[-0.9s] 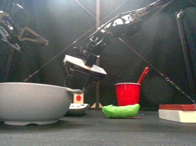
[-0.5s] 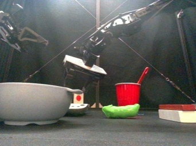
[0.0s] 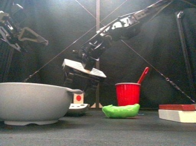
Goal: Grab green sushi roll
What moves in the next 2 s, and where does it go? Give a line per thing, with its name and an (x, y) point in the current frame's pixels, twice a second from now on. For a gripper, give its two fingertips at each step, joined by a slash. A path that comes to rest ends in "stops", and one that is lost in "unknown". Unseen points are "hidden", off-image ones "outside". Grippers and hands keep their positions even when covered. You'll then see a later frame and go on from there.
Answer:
robot's right gripper: (65, 89)/(81, 92) (64, 91)/(81, 95) (64, 93)/(81, 96) stops

